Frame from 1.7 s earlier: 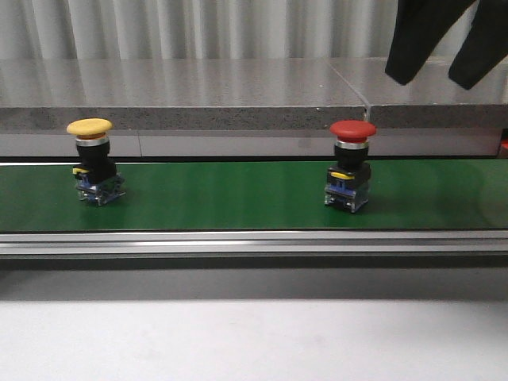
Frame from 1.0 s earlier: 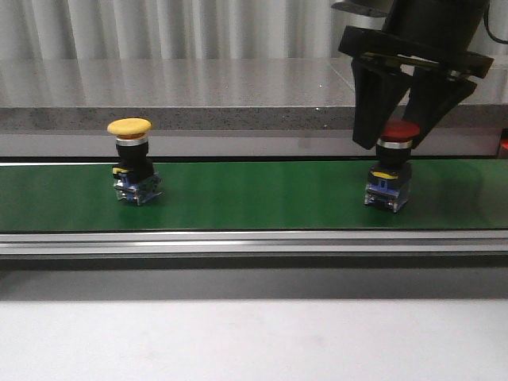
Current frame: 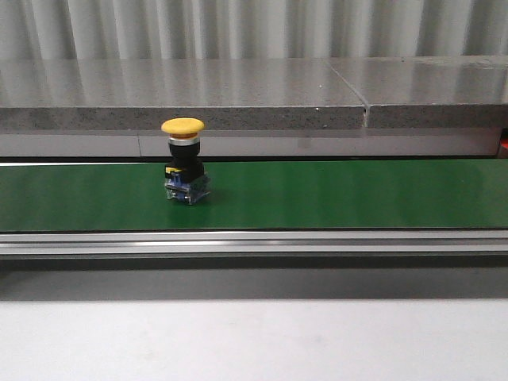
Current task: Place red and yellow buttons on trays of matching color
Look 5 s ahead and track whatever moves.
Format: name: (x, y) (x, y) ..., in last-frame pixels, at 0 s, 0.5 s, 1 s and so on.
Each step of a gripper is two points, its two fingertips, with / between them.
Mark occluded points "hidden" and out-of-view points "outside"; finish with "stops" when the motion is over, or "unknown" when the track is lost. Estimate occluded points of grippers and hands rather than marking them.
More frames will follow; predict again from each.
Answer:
yellow mushroom push button: (186, 161) (214, 161) (243, 160) (271, 160) (297, 160) (324, 160) (353, 160) (383, 159) (412, 159) (441, 158) (462, 157)
robot's right gripper: outside outside outside outside outside outside outside outside (492, 17)/outside (453, 81)/outside (448, 134)/(481, 137)

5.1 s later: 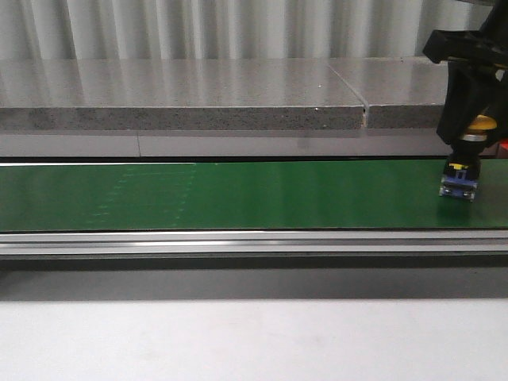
yellow mushroom push button: (466, 156) (505, 99) hidden hidden hidden hidden hidden hidden hidden hidden hidden
robot's right gripper: (448, 133)/(480, 136) (496, 69)/outside outside stops

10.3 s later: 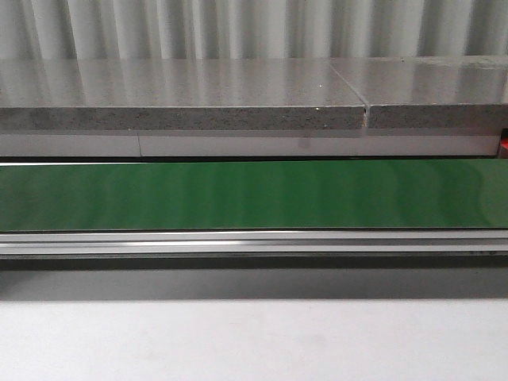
red mushroom push button: hidden hidden hidden hidden hidden hidden hidden hidden (7, 184) (22, 165) (44, 161)

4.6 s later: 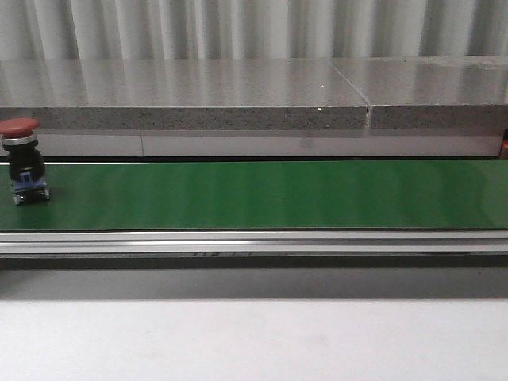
red mushroom push button: (25, 161) (49, 161) (74, 161) (99, 161) (127, 161) (154, 161) (180, 160) (206, 160) (231, 160) (257, 159) (282, 159)
yellow mushroom push button: hidden hidden hidden hidden hidden hidden hidden (2, 179) (9, 164) (30, 163) (55, 163)

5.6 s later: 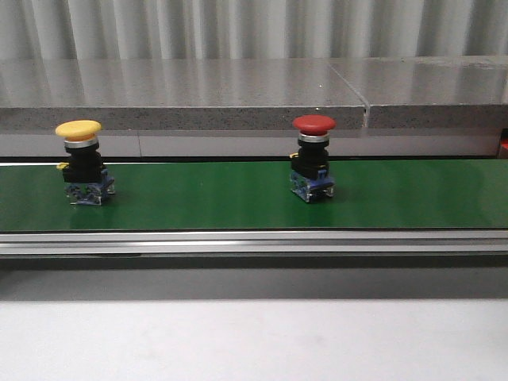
red mushroom push button: (313, 159) (338, 158) (363, 158) (411, 133) (497, 71) hidden hidden hidden hidden hidden hidden
yellow mushroom push button: (84, 163) (110, 162) (135, 162) (161, 162) (186, 162) (209, 161) (237, 161) (264, 161) (291, 160) (314, 160) (338, 160)
robot's right gripper: outside (400, 41)/(447, 47) (357, 117)/(398, 117) (356, 129)/(383, 129) (475, 46)/(505, 50) outside outside outside outside outside outside

